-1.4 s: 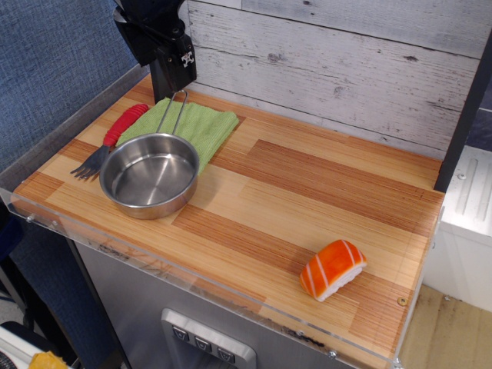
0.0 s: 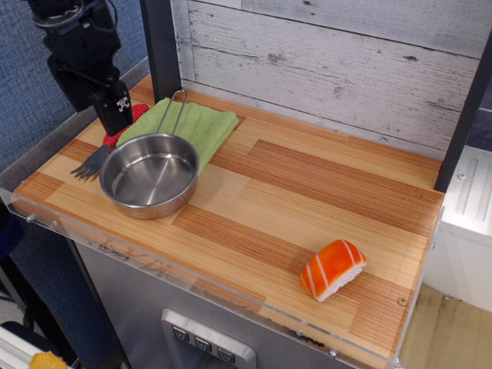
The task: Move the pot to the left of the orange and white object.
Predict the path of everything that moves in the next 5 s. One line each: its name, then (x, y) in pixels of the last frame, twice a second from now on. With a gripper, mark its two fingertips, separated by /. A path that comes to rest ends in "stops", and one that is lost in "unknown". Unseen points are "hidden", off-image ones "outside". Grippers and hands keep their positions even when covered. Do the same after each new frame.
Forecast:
small steel pot with wire handle: (151, 174) (151, 174) (151, 174) (147, 174) (142, 183) (132, 178) (154, 143) (210, 112) (252, 129) (285, 156) (294, 181)
black robot gripper: (120, 131)/(81, 108) (121, 153)/(78, 137) (121, 178)/(78, 165) (110, 186)/(87, 177) (105, 187)/(90, 179) (101, 173)/(87, 165) (124, 135)/(113, 126) (184, 98)/(176, 89) (231, 111)/(226, 102) (270, 135)/(266, 125) (281, 158)/(279, 148)

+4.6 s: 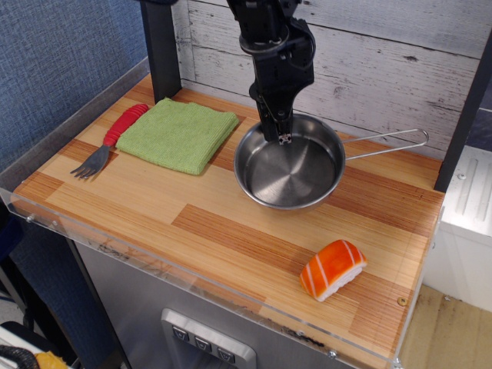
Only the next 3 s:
small steel pot with wire handle: (292, 161) (294, 186) (298, 195) stops
black robot gripper: (278, 140)/(274, 130) (282, 163)/(280, 152) (288, 174)/(286, 163) (289, 182)/(288, 164) (291, 193)/(288, 159) (294, 153)/(290, 123) (276, 99)/(272, 69)

